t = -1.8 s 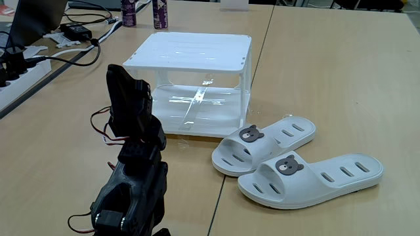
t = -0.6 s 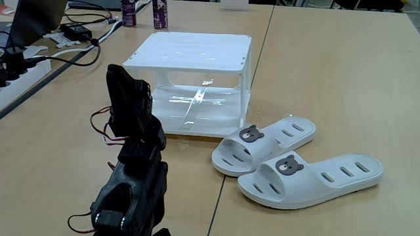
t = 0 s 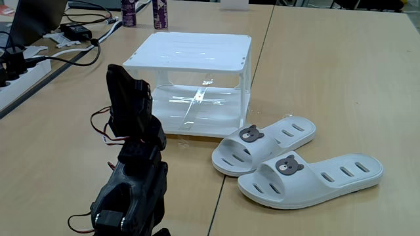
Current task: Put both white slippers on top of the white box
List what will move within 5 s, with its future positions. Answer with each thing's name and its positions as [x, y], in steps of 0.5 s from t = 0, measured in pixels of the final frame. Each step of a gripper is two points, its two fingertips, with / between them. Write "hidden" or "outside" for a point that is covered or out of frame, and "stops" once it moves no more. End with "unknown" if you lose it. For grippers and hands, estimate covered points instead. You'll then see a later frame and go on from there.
gripper: [112, 70]/[112, 70] [112, 70]/[112, 70] [112, 70]/[112, 70] [112, 70]/[112, 70] [112, 70]/[112, 70] [112, 70]/[112, 70] [112, 70]/[112, 70] [112, 70]/[112, 70] [128, 46]/[128, 46] [191, 76]/[191, 76] [200, 138]/[200, 138]

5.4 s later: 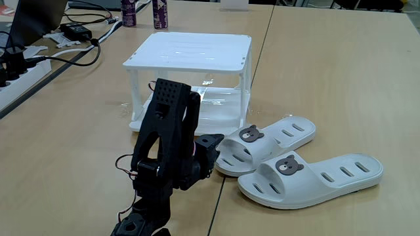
white slipper with bear: [264, 146] [264, 146] [265, 144] [277, 122] [294, 50] [242, 40] [190, 30] [149, 23] [150, 31] [151, 39] [152, 43]
gripper: [225, 137]/[223, 144] [246, 127]/[243, 139] [256, 120]/[253, 131] [275, 107]/[274, 108] [280, 7]/[280, 8] outside [131, 7]/[131, 8] [149, 9]/[149, 9] [148, 10]/[147, 20] [157, 30]/[155, 41] [136, 24]/[134, 40]

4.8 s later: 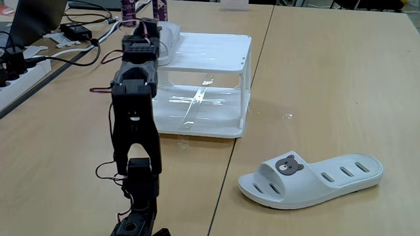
white slipper with bear: [310, 180] [310, 180] [310, 180] [310, 180] [310, 180] [310, 180] [310, 180] [310, 180] [311, 180] [311, 176] [328, 91]
gripper: [151, 28]/[149, 43] [135, 30]/[133, 44] [149, 95]/[149, 95] [171, 131]/[171, 131] [262, 161]/[262, 161] [263, 167]/[263, 167] [271, 158]/[265, 172] [290, 147]/[286, 161] [313, 154]/[309, 167] [309, 159]/[309, 159] [330, 69]/[330, 69]

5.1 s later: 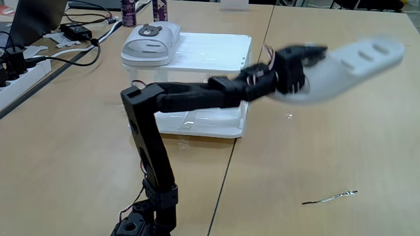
white slipper with bear: [332, 70] [276, 16] [190, 18] [198, 23] [206, 28] [208, 35] [206, 44] stops
gripper: [328, 46]/[328, 46] outside outside [196, 5]/[196, 6] [205, 9]/[205, 9] [210, 14]/[210, 14] [210, 22]/[209, 28] [210, 27]/[207, 38] [206, 28]/[202, 44] [195, 29]/[192, 46] [181, 34]/[178, 52]

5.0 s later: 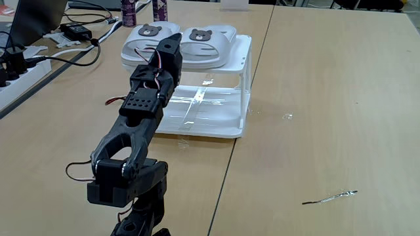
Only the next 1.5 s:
gripper: [181, 34]/[178, 52] [169, 30]/[169, 30] [119, 59]/[119, 59] [115, 72]/[115, 72]

